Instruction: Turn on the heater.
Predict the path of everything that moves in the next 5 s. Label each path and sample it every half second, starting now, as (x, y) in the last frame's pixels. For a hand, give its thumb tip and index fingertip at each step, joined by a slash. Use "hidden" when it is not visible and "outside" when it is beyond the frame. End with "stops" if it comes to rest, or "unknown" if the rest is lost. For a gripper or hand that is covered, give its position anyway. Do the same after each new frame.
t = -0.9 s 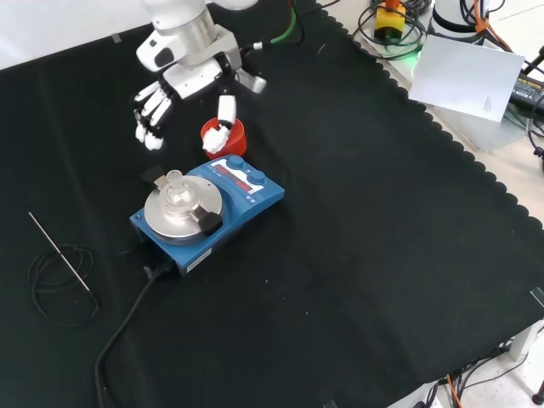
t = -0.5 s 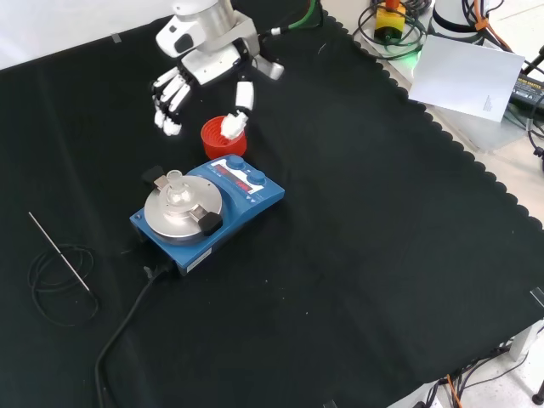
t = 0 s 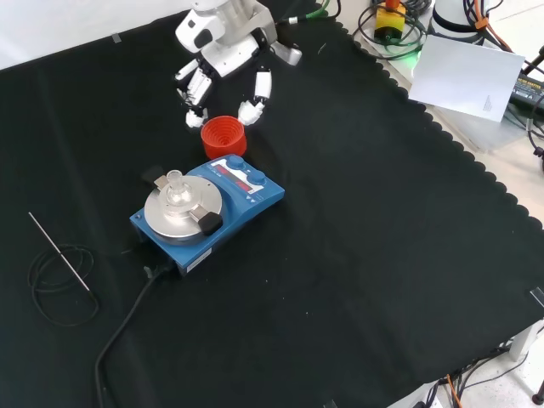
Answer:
white five-fingered robot hand: (245, 120)/(195, 123) (261, 120)/(212, 131) (273, 126)/(230, 143) (281, 133)/(245, 153) (287, 136)/(252, 160) (293, 139)/(257, 166) (294, 140)/(257, 169) (293, 142)/(256, 170) (292, 143)/(255, 172) stops

